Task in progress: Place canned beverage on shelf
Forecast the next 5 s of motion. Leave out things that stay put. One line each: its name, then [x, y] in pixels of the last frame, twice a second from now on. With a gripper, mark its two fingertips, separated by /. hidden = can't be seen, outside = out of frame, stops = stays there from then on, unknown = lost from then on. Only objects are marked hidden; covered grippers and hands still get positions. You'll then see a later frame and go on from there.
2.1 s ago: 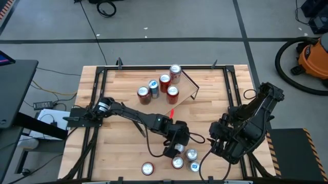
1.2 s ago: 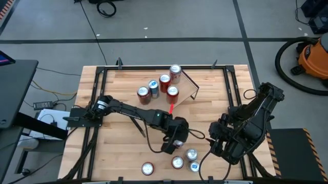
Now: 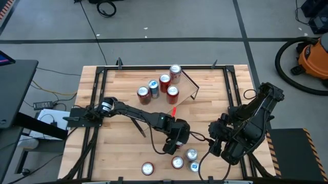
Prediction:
maroon soda can: [178, 143] [177, 132] [170, 117] hidden hidden hidden hidden hidden hidden hidden hidden
robot's left gripper: [183, 136]/[178, 148] [177, 126]/[178, 137] [170, 114]/[176, 123] [153, 97]/[161, 106] [152, 96]/[160, 104] [153, 98]/[161, 106] [153, 100]/[161, 108] [153, 100]/[161, 108] [154, 102]/[162, 110] [153, 101]/[162, 111] [155, 94]/[165, 104]
robot's right gripper: [205, 138]/[209, 126] [204, 137]/[209, 126] [203, 135]/[208, 124] [201, 134]/[206, 122] [200, 134]/[205, 123] [200, 134]/[205, 122] [200, 134]/[205, 122] [200, 134]/[205, 123] [199, 134]/[204, 122] stops

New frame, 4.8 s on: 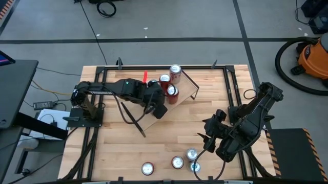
slim blue and silver can: [194, 166] [194, 166] [194, 166] [194, 166] hidden hidden hidden hidden hidden [191, 162] [183, 135]
robot's left gripper: [153, 97]/[163, 108] [159, 89]/[169, 101] [166, 106]/[172, 123] [165, 118]/[170, 134] [155, 118]/[160, 135] [150, 119]/[154, 136] [149, 118]/[153, 135] [149, 118]/[153, 135] [149, 118]/[152, 135] [151, 126]/[153, 143] [154, 115]/[159, 131]
robot's right gripper: [198, 133]/[203, 121] [198, 134]/[203, 122] [199, 143]/[200, 131] [202, 163]/[200, 150] [196, 174]/[195, 161] [194, 174]/[193, 161] [193, 177]/[192, 161] [195, 176]/[193, 161] [194, 171]/[193, 161] [193, 166]/[191, 155] [186, 139]/[185, 128]

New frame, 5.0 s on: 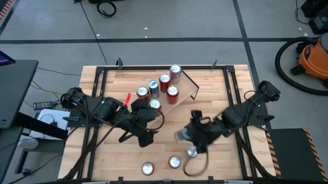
slim blue and silver can: [183, 135] [173, 110] [168, 102] [165, 103] [164, 104] [164, 103] [166, 103] [171, 107] [194, 123] [217, 139] [217, 139]
robot's left gripper: [154, 115]/[159, 131] [149, 91]/[154, 107] [144, 78]/[150, 94] [144, 79]/[150, 95] [144, 79]/[150, 95] [143, 79]/[149, 95] [143, 79]/[149, 95] [144, 80]/[149, 96] [145, 84]/[150, 99] [145, 88]/[150, 104] [146, 88]/[151, 104]
robot's right gripper: [186, 139]/[185, 128] [176, 115]/[176, 105] [171, 106]/[172, 96] [169, 106]/[169, 96] [167, 109]/[166, 99] [168, 107]/[167, 97] [168, 108]/[168, 97] [172, 108]/[171, 104] [184, 128]/[184, 119] [199, 138]/[201, 128] [210, 142]/[213, 133]

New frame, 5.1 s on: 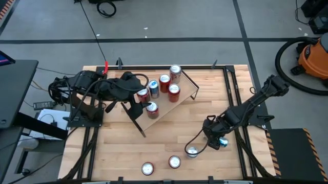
slim blue and silver can: [217, 139] [216, 139] [216, 139] [216, 139] [210, 135] [197, 127] [184, 120] [180, 119] [179, 118] stops
robot's left gripper: [146, 88]/[151, 104] [146, 88]/[151, 104] [146, 88]/[152, 103] [146, 88]/[152, 104] [154, 91]/[157, 107] [169, 105]/[171, 121] [180, 106]/[181, 122] [182, 103]/[184, 119] [186, 99]/[187, 116] [181, 102]/[183, 118] [181, 103]/[183, 116]
robot's right gripper: [212, 143]/[215, 134] [218, 147]/[222, 138] [220, 145]/[224, 137] [220, 145]/[224, 138] [214, 141]/[217, 134] [201, 135]/[204, 127] [184, 129]/[187, 121] [177, 124]/[180, 115] stops

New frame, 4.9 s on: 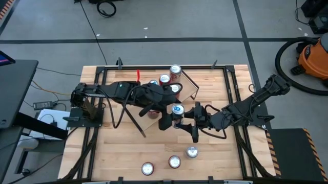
slim blue and silver can: [178, 117] [178, 113] [171, 102] [170, 100] [169, 98] [167, 97] [166, 97] [165, 99] stops
robot's left gripper: [181, 102]/[183, 117] [181, 103]/[182, 112] [172, 91]/[176, 101] [170, 88]/[175, 97] [169, 86]/[176, 93] [167, 86]/[174, 93] [166, 85]/[173, 92] [163, 82]/[171, 95] [149, 73]/[157, 85] [147, 73]/[154, 85] [146, 73]/[154, 86]
robot's right gripper: [176, 125]/[178, 116] [175, 123]/[178, 112] [180, 119]/[184, 108] [179, 117]/[185, 105] [169, 109]/[178, 97] [165, 101]/[175, 92] [165, 99]/[171, 93] [163, 103]/[169, 96] [164, 107]/[169, 100] [165, 105]/[169, 99] [163, 102]/[168, 96]

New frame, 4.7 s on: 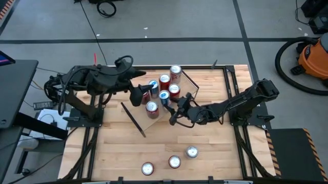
robot's left gripper: [146, 73]/[154, 86] [146, 73]/[154, 86] [146, 74]/[153, 86] [146, 74]/[153, 86] [145, 76]/[152, 89] [154, 84]/[161, 98] [155, 86]/[162, 99] [155, 96]/[161, 109] [158, 105]/[161, 119] [151, 131]/[153, 146] [146, 156]/[149, 172]
robot's right gripper: [164, 104]/[169, 98] [162, 102]/[166, 96] [161, 101]/[166, 95] [160, 106]/[166, 97] [165, 108]/[171, 99] [164, 110]/[170, 101] [163, 105]/[169, 97] [164, 112]/[169, 103] [175, 124]/[177, 112] [182, 138]/[182, 128] [190, 143]/[190, 133]

